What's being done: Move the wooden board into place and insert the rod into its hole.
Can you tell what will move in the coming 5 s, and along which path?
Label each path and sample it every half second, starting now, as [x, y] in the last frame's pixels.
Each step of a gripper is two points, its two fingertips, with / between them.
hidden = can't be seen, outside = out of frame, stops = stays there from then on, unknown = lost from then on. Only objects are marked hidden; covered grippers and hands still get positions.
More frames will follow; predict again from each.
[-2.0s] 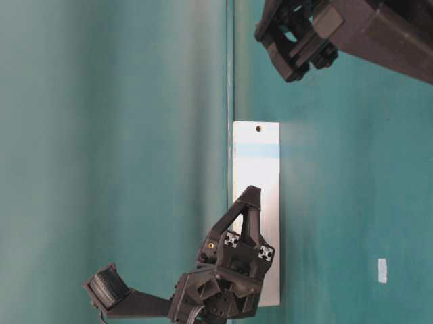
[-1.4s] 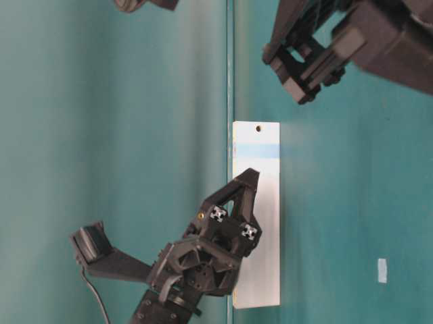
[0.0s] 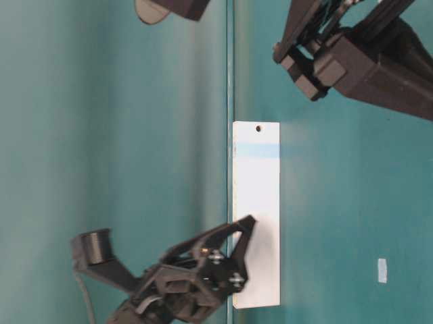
white wooden board: [256, 214] [256, 214] [256, 214] [254, 213] [260, 195] [268, 172] [279, 152] [302, 149] [326, 146] [346, 143] [348, 142]
left gripper: [254, 218]/[231, 225] [279, 220]/[246, 230] [284, 220]/[251, 230] [274, 218]/[260, 224] [281, 202]/[271, 207] [294, 181]/[282, 187] [308, 162]/[296, 169] [333, 160]/[318, 167] [357, 157]/[341, 164] [378, 155]/[360, 162] [379, 155]/[361, 162]

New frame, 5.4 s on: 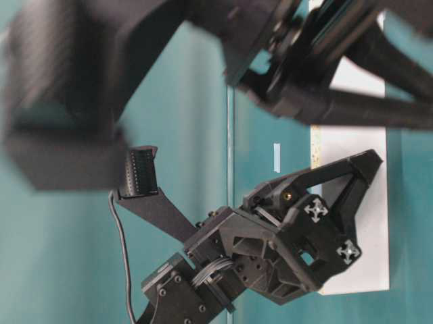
small wooden rod: hidden hidden hidden hidden hidden hidden hidden hidden hidden [426, 134] [299, 127]
left gripper: [380, 155]/[361, 162] [374, 153]/[356, 161] [371, 153]/[354, 160] [371, 153]/[354, 160] [371, 153]/[354, 160] [372, 154]/[355, 161] [372, 154]/[355, 161] [374, 156]/[357, 163] [376, 157]/[359, 164] [377, 158]/[360, 165] [383, 156]/[364, 163]
right gripper: outside outside outside outside outside outside outside outside outside [430, 172]/[410, 183] [295, 153]/[278, 166]

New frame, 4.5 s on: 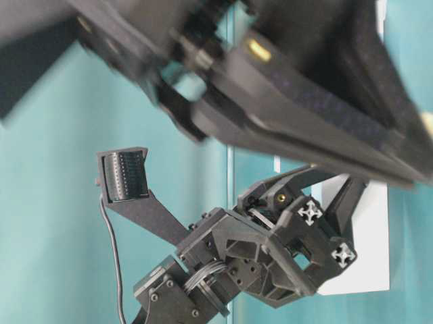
white wooden board: [350, 142] [351, 141] [352, 141] [353, 141] [354, 141] [359, 139] [347, 144] [343, 146] stops
small wooden rod: [426, 134] [292, 127] [232, 71] [198, 34] [200, 36] [212, 24] [223, 25] [258, 37] [283, 53] [297, 52] [299, 51]
left gripper: [378, 158]/[360, 165] [384, 156]/[364, 163] [387, 156]/[366, 163] [387, 156]/[367, 163] [388, 155]/[367, 162] [390, 152]/[371, 160] [378, 150]/[361, 158] stops
right gripper: [430, 172]/[410, 183] [288, 152]/[272, 165] [225, 90]/[212, 101] [189, 49]/[178, 58] [191, 47]/[182, 56] [202, 34]/[192, 41] [213, 33]/[203, 41] [249, 46]/[238, 54] [274, 63]/[264, 70] [289, 64]/[277, 71] [292, 62]/[280, 70]

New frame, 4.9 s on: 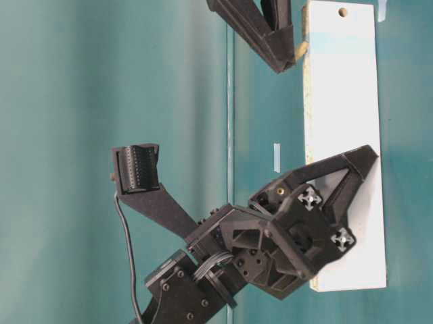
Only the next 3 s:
small wooden rod: [300, 51] [298, 49] [296, 45] [296, 42] [297, 42] [297, 42] hidden
right gripper: [292, 63]/[281, 71] [289, 56]/[277, 63] [286, 47]/[273, 54] [285, 39]/[273, 45] [287, 39]/[274, 46] [298, 41]/[285, 48] [311, 43]/[297, 51]

